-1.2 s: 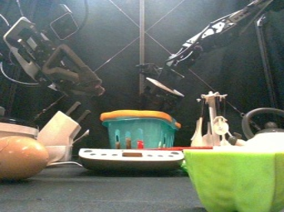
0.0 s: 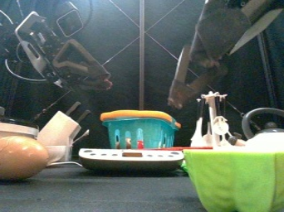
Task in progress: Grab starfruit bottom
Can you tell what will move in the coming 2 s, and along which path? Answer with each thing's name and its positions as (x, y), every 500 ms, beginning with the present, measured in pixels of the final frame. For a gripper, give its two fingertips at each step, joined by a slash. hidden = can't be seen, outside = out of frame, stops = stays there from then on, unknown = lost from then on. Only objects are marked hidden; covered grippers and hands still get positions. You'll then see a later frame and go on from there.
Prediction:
green starfruit half: (240, 181) (240, 181) (237, 181) (227, 157) (217, 134)
left gripper: (111, 85)/(110, 76) (111, 88)/(109, 78) (109, 90)/(108, 81) (108, 91)/(107, 82) (108, 92)/(106, 83)
right gripper: (176, 107)/(205, 66) (181, 138)/(224, 104) (185, 167)/(245, 172) (185, 154)/(229, 157) (185, 136)/(207, 127)

